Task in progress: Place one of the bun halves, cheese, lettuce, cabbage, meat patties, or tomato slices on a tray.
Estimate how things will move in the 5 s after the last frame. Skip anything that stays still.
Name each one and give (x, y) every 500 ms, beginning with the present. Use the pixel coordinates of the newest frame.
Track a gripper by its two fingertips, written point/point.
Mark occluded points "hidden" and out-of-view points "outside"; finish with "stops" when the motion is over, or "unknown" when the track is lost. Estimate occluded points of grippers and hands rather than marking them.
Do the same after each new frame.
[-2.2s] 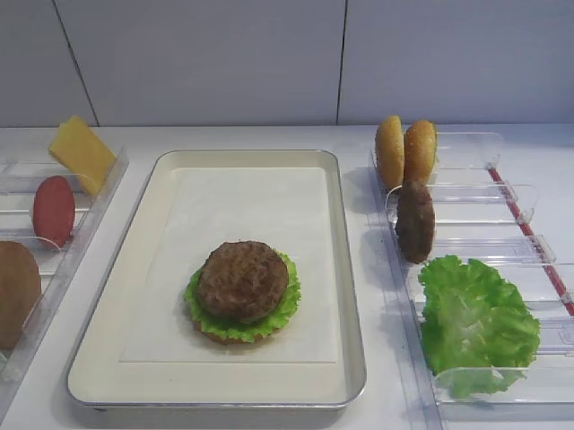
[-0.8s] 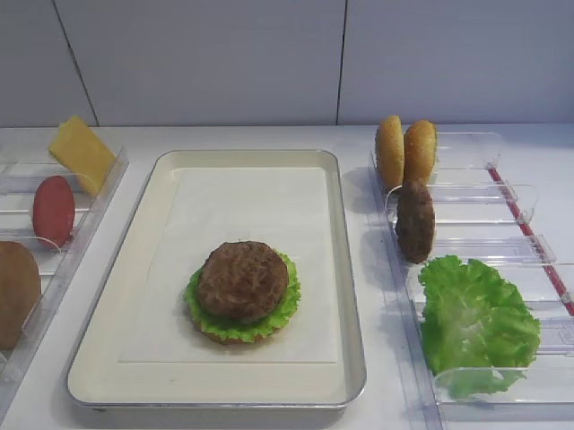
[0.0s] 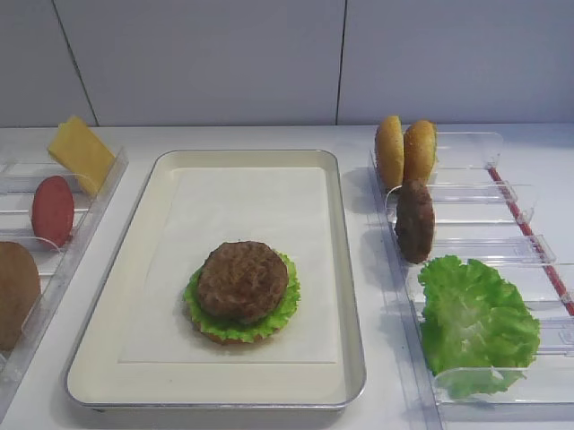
orange-yellow cheese slice: (82, 155) (82, 155) (82, 155) (82, 155) (82, 155) (82, 155) (82, 155) (81, 157) (81, 157) (82, 154) (73, 125)
robot's left gripper: outside outside outside outside (5, 79)/(35, 78) (49, 84)/(75, 83) (62, 101)/(85, 99) (70, 126)/(92, 124) (73, 130)/(92, 129) (82, 130)/(83, 130) (70, 89)/(70, 89)

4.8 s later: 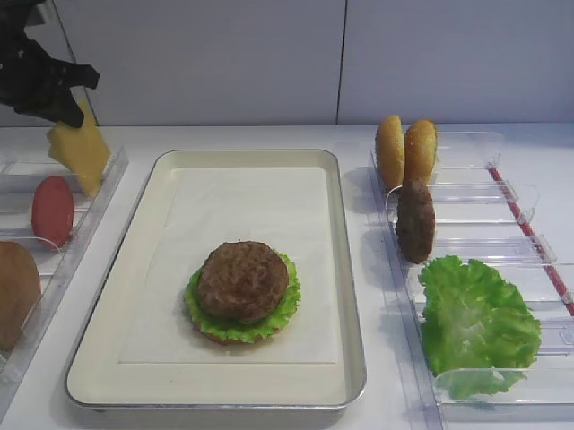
orange-yellow cheese slice: (80, 142) (61, 107) (41, 108) (21, 140) (86, 173) (196, 192) (258, 207) (268, 237) (257, 251) (249, 261) (242, 266)
robot's left gripper: (78, 115)/(78, 115) (62, 72)/(62, 72) (39, 58)/(39, 58) outside (65, 145)/(65, 145) (197, 168)/(197, 168) (251, 174)/(251, 174) (266, 213)/(266, 213) (242, 225)/(242, 225) (235, 241)/(235, 241) (227, 244)/(227, 244)

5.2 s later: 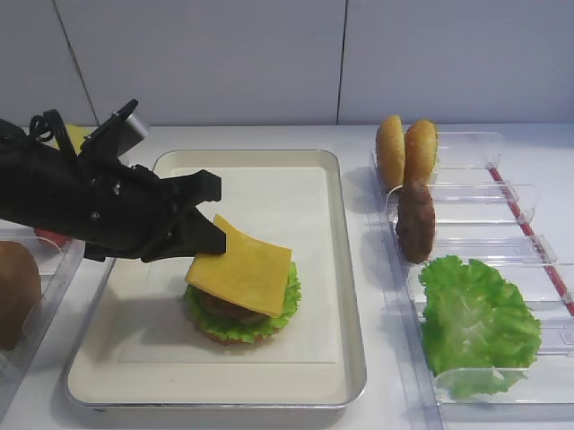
robot's left gripper: (225, 246)/(225, 246) (222, 247)/(222, 247) (216, 249)/(221, 248) (194, 251)/(240, 239) (192, 231)/(236, 240) (90, 204)/(139, 225) (38, 175)/(94, 196) outside outside stops

